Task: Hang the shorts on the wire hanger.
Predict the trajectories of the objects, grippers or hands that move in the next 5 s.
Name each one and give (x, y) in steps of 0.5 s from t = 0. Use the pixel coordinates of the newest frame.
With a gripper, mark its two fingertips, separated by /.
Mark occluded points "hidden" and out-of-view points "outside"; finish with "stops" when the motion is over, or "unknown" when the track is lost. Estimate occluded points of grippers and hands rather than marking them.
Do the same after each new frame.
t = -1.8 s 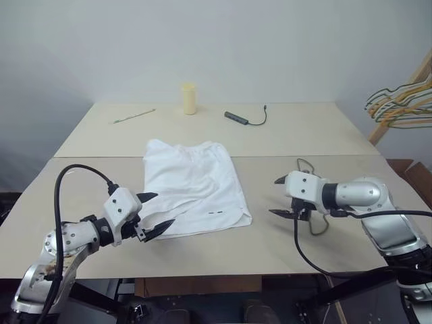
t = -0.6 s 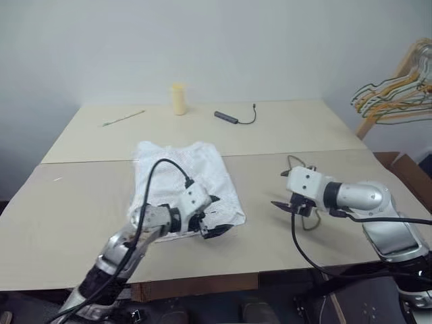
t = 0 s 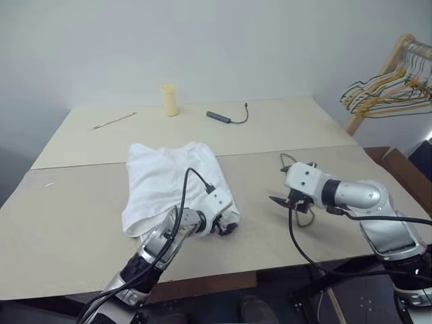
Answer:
white shorts: (176, 192) (175, 193) (148, 200) (144, 201) (140, 201) (160, 195) (195, 184) (198, 190) (178, 154) (162, 133) (174, 191)
green wire hanger: (303, 186) (300, 186) (302, 187) (301, 187) (301, 186) (294, 184) (284, 181) (288, 182) (289, 182) (283, 181) (289, 183)
left gripper: (228, 206)/(238, 225) (227, 212)/(229, 215) (155, 244)/(157, 249) (143, 242)/(145, 248) (131, 241)/(133, 247) (143, 225)/(144, 231) (167, 197)/(166, 202) (153, 191)/(153, 194) (121, 134)/(122, 138) (105, 121)/(107, 126) (127, 233)/(127, 242)
right gripper: (280, 170)/(269, 196) (280, 168)/(269, 194) (257, 172)/(249, 200) (227, 176)/(225, 193) (198, 180)/(201, 187) (214, 185)/(216, 187) (251, 187)/(253, 189) (241, 195)/(243, 198) (231, 152)/(232, 155) (227, 135)/(229, 140) (232, 210)/(237, 218)

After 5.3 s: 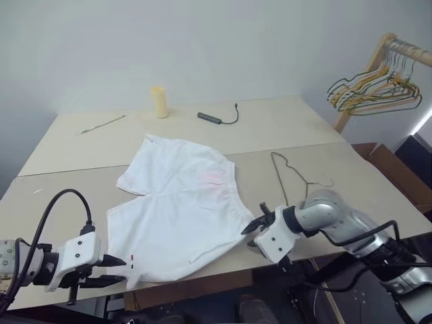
green wire hanger: (294, 184) (297, 186) (295, 184) (290, 183) (285, 182) (244, 133) (215, 121) (206, 124) (198, 121) (185, 113) (192, 121)
left gripper: (127, 263)/(126, 278) (129, 202)/(136, 237) (150, 193)/(160, 227) (163, 194)/(174, 228) (175, 196)/(187, 229) (193, 147)/(204, 153) (203, 128)/(205, 129) (194, 125)/(196, 126) (182, 122)/(184, 123) (159, 114)/(161, 116) (165, 120)/(167, 122)
right gripper: (241, 234)/(247, 244) (271, 171)/(260, 194) (280, 172)/(267, 185) (279, 177)/(272, 186) (278, 182)/(276, 187) (246, 158)/(245, 161) (226, 155)/(225, 158) (226, 156)/(218, 167) (231, 160)/(219, 180) (230, 188)/(229, 203) (215, 186)/(212, 197)

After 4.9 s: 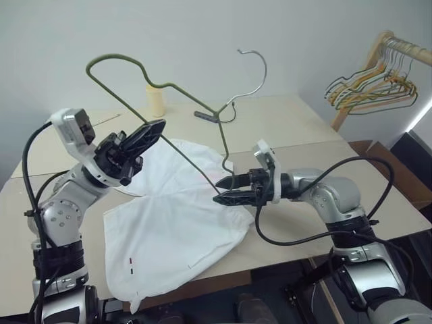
green wire hanger: (192, 121) (199, 123) (239, 141) (271, 188) (279, 191) (274, 192) (266, 190) (259, 183) (246, 177) (243, 165) (231, 158)
left gripper: (164, 119)/(166, 122) (167, 126)/(170, 130) (164, 167)/(172, 186) (168, 200)/(173, 229) (170, 202)/(174, 232) (169, 202)/(174, 233) (171, 203)/(175, 234) (171, 203)/(178, 234) (173, 204)/(179, 234) (172, 206)/(178, 236) (168, 130)/(183, 160)
right gripper: (215, 185)/(213, 198) (219, 192)/(217, 194) (252, 198)/(251, 200) (292, 230)/(291, 232) (295, 227)/(294, 229) (291, 227)/(290, 229) (286, 228)/(286, 230) (281, 220)/(281, 222) (267, 213)/(266, 215) (260, 202)/(259, 205) (256, 193)/(255, 195)

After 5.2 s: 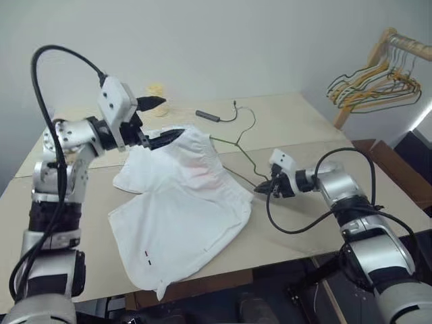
white shorts: (180, 206) (172, 215) (171, 217) (171, 218) (166, 217) (163, 217) (165, 216) (173, 215) (178, 215) (179, 215) (186, 201)
green wire hanger: (227, 155) (203, 166) (197, 169) (195, 170) (186, 163) (182, 159) (181, 161) (180, 163) (179, 163) (179, 160) (183, 153)
left gripper: (167, 100)/(185, 130) (167, 134)/(169, 163) (170, 153)/(171, 171) (166, 159)/(170, 171) (154, 154)/(161, 164) (148, 151)/(155, 161) (146, 152)/(153, 162) (144, 154)/(151, 164) (144, 156)/(152, 166) (143, 155)/(151, 165) (146, 148)/(155, 158)
right gripper: (254, 189)/(254, 191) (242, 190)/(241, 193) (239, 193)/(238, 195) (238, 187)/(236, 194) (255, 180)/(249, 195) (250, 188)/(243, 200) (234, 196)/(231, 201) (241, 191)/(242, 194) (249, 187)/(249, 189) (250, 187)/(250, 189) (243, 164)/(243, 166)

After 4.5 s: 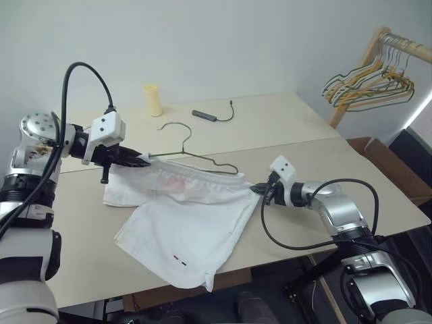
white shorts: (179, 215) (186, 201) (193, 188) (193, 189) (195, 193) (195, 194) (199, 198) (201, 201) (205, 200) (227, 195) (279, 183)
green wire hanger: (179, 160) (183, 153) (187, 145) (187, 152) (187, 153) (187, 158) (192, 161) (194, 162) (200, 159) (243, 150) (325, 141)
left gripper: (143, 155)/(151, 165) (146, 148)/(155, 158) (150, 142)/(158, 151) (150, 150)/(159, 159) (150, 151)/(159, 160) (150, 156)/(159, 164) (154, 157)/(163, 166) (157, 156)/(164, 168) (155, 145)/(161, 166) (159, 122)/(165, 151) (174, 107)/(182, 133)
right gripper: (250, 187)/(250, 189) (243, 164)/(243, 166) (237, 140)/(236, 143) (234, 139)/(231, 148) (238, 145)/(234, 160) (239, 142)/(234, 159) (236, 148)/(231, 169) (234, 155)/(227, 170) (240, 159)/(232, 168) (273, 160)/(267, 165) (332, 157)/(331, 161)

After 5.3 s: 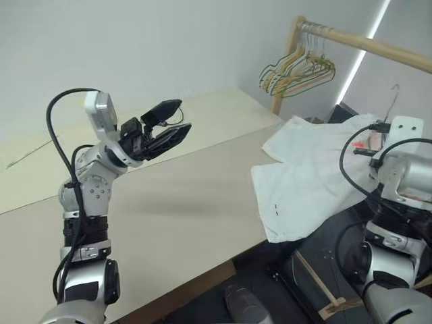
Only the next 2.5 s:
white shorts: (321, 172) (361, 161) (367, 162) stops
green wire hanger: (378, 136) (410, 113) (424, 119) (427, 123) hidden (425, 125)
left gripper: (182, 101)/(192, 124) (174, 101)/(186, 124) (173, 104)/(184, 128) (172, 105)/(183, 129) (173, 105)/(183, 130) (163, 116)/(175, 139)
right gripper: (369, 152)/(368, 156) (402, 125)/(402, 129) outside outside outside (344, 46)/(375, 53)

